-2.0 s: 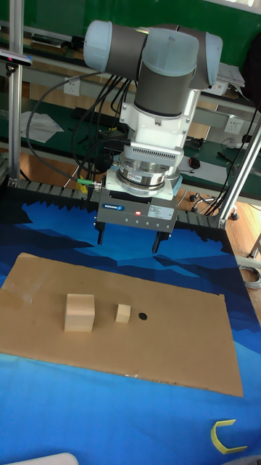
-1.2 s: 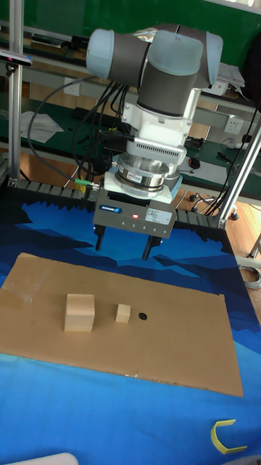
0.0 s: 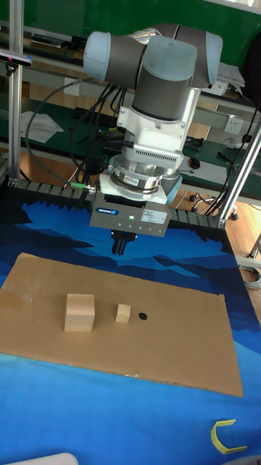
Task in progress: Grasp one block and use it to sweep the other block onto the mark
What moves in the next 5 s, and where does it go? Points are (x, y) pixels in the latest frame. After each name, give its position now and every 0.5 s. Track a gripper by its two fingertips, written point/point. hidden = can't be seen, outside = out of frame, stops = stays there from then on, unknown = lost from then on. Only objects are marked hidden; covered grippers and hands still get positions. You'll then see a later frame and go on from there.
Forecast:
black two-finger gripper: (115, 254)/(120, 255) (116, 254)/(122, 254) (118, 253)/(124, 254) (119, 252)/(125, 253) (118, 250)/(124, 251) (115, 249)/(121, 250) (114, 255)/(119, 257) (113, 266)/(119, 267) (106, 273)/(113, 274) (88, 277)/(101, 276) (77, 280)/(99, 279)

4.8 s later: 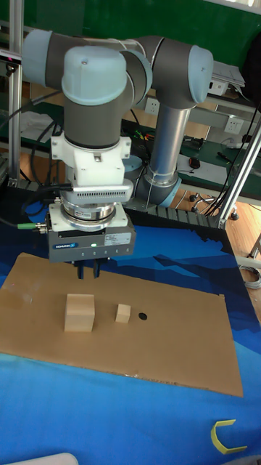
black two-finger gripper: (81, 279)/(97, 277) (71, 283)/(102, 282) (61, 287)/(108, 287) (61, 291)/(110, 292) (63, 289)/(107, 292) (65, 284)/(100, 288) (70, 284)/(93, 288) (76, 287)/(85, 289) (78, 288)/(86, 289) (78, 296)/(85, 297) (76, 311)/(83, 312)

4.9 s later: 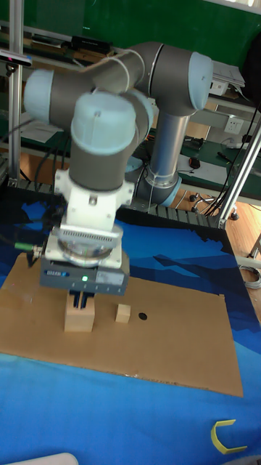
black two-finger gripper: (76, 307)/(83, 308) (73, 325)/(80, 326) (70, 343)/(77, 344) (59, 333)/(89, 332) (52, 323)/(99, 322) (56, 318)/(102, 318) (60, 312)/(106, 315) (56, 315)/(102, 317) stops

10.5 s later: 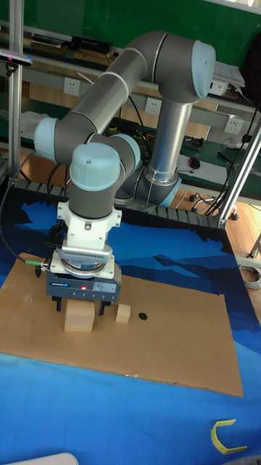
large wooden block: (80, 313) (80, 313) (80, 313) (80, 313) (80, 313) (76, 313) (73, 314) (77, 313) (82, 313) (88, 312) (96, 311)
black two-finger gripper: (58, 311)/(101, 315) (57, 310)/(100, 314) (56, 309)/(98, 313) (57, 310)/(100, 312) (60, 311)/(103, 311) (59, 311)/(97, 312) (58, 310)/(91, 312) (61, 309)/(93, 312) (66, 309)/(98, 311) (72, 308)/(104, 311) (81, 307)/(113, 309)

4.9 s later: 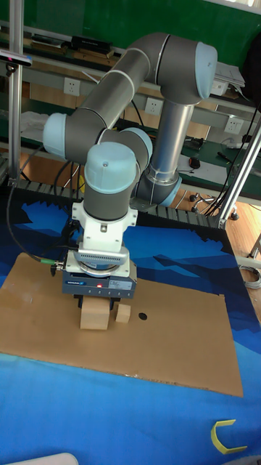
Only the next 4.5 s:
large wooden block: (95, 311) (101, 310) (104, 310) (105, 309) (106, 309) (107, 309) (109, 308) (112, 308) (115, 307) (117, 306)
small wooden block: (123, 313) (123, 313) (123, 313) (125, 314) (127, 314) (130, 314) (131, 315) (133, 315) (135, 315) (137, 315)
black two-finger gripper: (80, 308)/(111, 310) (86, 306)/(117, 309) (90, 305)/(121, 309) (90, 305)/(121, 309) (91, 305)/(122, 308) (92, 304)/(123, 308) (95, 304)/(125, 307) (98, 304)/(128, 307) (100, 303)/(131, 306) (103, 303)/(133, 305)

